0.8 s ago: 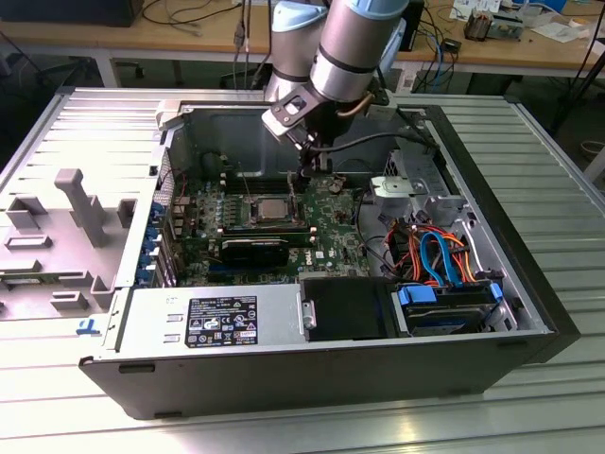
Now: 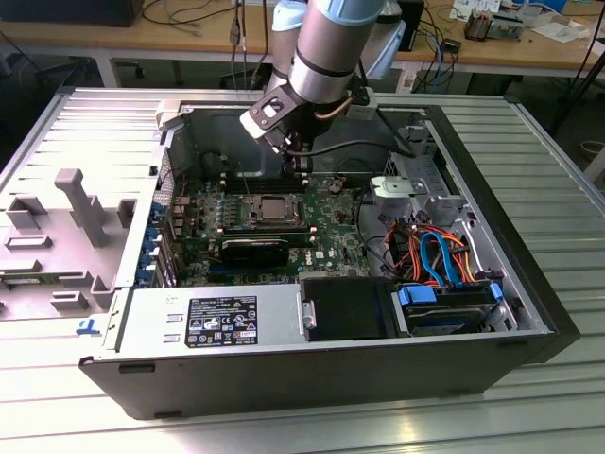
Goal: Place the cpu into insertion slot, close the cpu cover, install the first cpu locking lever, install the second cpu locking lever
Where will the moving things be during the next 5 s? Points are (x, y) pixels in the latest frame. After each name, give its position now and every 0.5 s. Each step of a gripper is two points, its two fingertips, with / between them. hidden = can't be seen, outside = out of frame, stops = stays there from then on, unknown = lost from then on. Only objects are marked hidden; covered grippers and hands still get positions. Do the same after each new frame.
gripper: (284, 176)/(284, 175) (278, 182)/(278, 181) (275, 184)/(275, 184) (271, 188)/(271, 187) (268, 192)/(268, 192) (267, 196)/(267, 196) (266, 203)/(266, 202) (265, 206)/(265, 206) (264, 210)/(264, 209) stops

